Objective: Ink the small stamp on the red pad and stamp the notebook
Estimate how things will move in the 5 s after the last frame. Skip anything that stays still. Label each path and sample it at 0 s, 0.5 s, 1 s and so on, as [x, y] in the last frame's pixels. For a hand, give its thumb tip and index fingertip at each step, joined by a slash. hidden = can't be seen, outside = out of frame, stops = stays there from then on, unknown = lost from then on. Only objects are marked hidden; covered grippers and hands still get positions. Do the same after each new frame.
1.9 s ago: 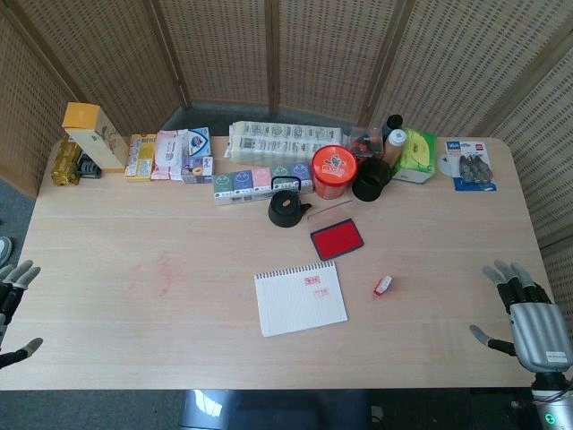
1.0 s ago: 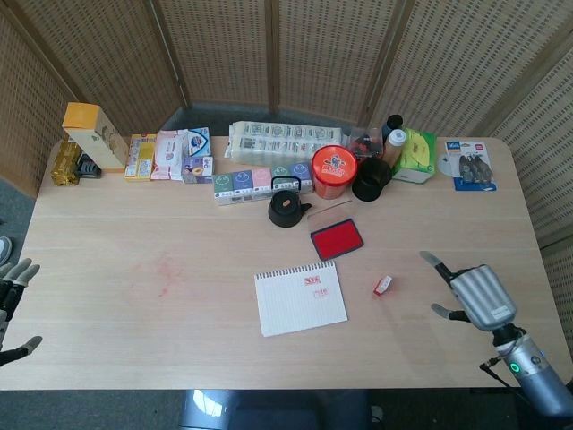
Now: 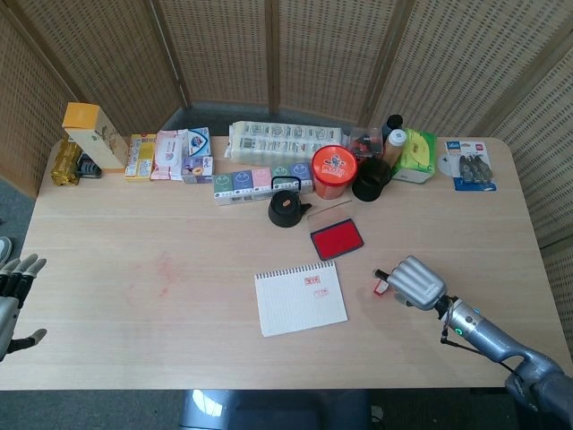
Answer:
small red and white stamp: [382, 286] [382, 286] [382, 286] [382, 286] [382, 286] [383, 286] [382, 286] [373, 283] [359, 258] [350, 244] [338, 239]
right robot hand: [395, 296]/[374, 274] [390, 294]/[372, 278] [387, 292]/[372, 278] [385, 291]/[372, 277] [387, 290]/[376, 278] [386, 290]/[378, 280] [383, 291]/[378, 281] [376, 288]/[372, 279] [360, 263]/[355, 254] [348, 250]/[346, 239] [337, 245]/[335, 234]

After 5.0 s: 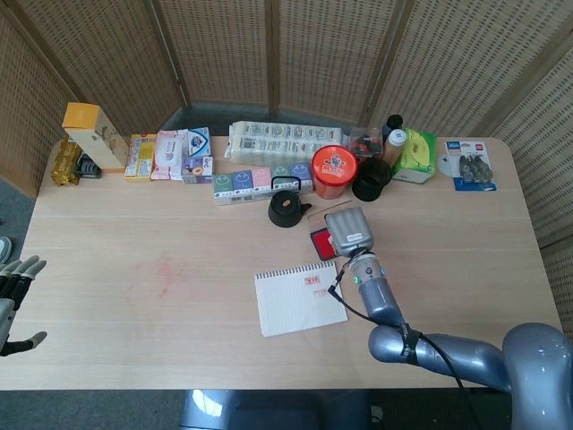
small red and white stamp: [338, 239] [336, 239] [336, 241] [336, 241] [335, 240] [335, 240] [334, 240] [327, 247] [319, 273] [306, 288] [305, 285]
right robot hand: [337, 245]/[335, 234] [336, 245]/[333, 234] [336, 246]/[333, 236] [335, 247]/[333, 236] [333, 247]/[332, 235] [332, 246]/[331, 235] [331, 246]/[330, 235] [324, 253]/[323, 241] [317, 280]/[314, 268] [305, 294]/[302, 283] [304, 291]/[302, 280]

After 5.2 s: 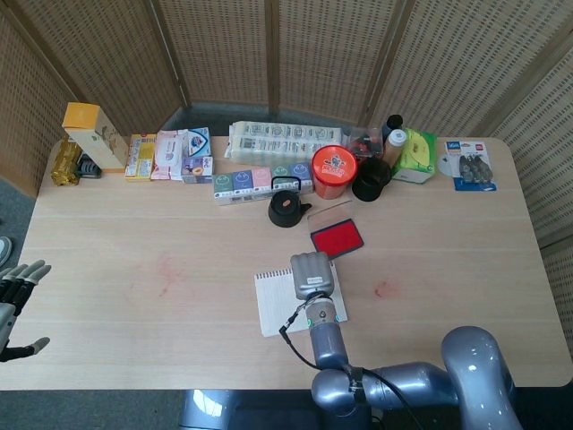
small red and white stamp: [305, 282] [289, 283] [278, 284] [278, 287] [278, 288] [279, 287] [280, 286] [281, 286] [287, 281] [290, 294] [291, 298]
right robot hand: [304, 288]/[303, 277] [288, 289]/[286, 278] [278, 290]/[276, 279] [277, 292]/[275, 280] [278, 293]/[276, 282] [279, 292]/[276, 282] [280, 291]/[278, 280] [281, 291]/[278, 280] [286, 288]/[285, 276] [289, 300]/[287, 288] [290, 303]/[289, 292]

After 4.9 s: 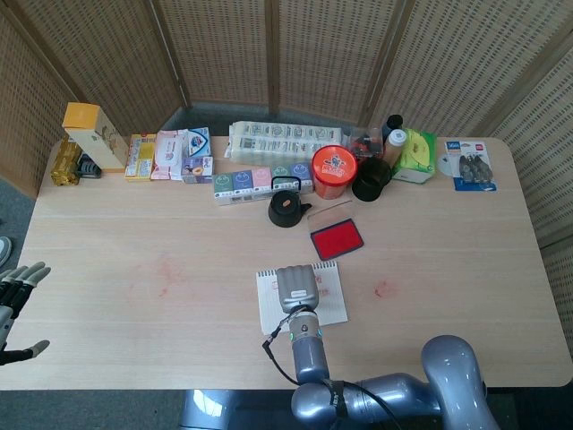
small red and white stamp: [291, 297] [293, 298] [294, 297] [294, 296] [296, 297] [307, 284] [337, 269] [365, 264] [377, 262] stops
right robot hand: [290, 303]/[288, 292] [292, 304]/[290, 293] [293, 302]/[291, 291] [293, 301]/[291, 291] [295, 302]/[294, 291] [306, 290]/[305, 279] [334, 276]/[335, 264] [363, 271]/[364, 259] [376, 270]/[377, 257] stops

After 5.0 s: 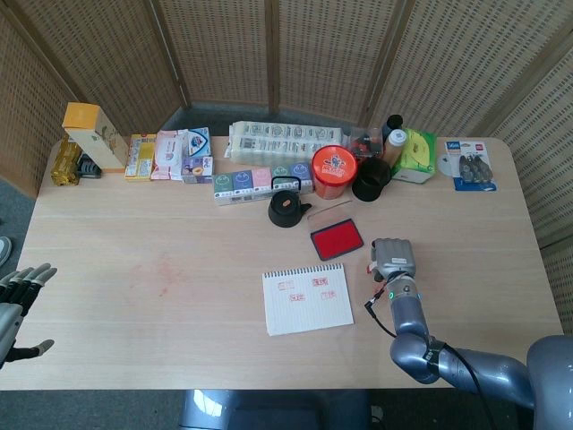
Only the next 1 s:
right robot hand: [375, 272]/[375, 261] [366, 275]/[364, 261] [358, 274]/[351, 251]

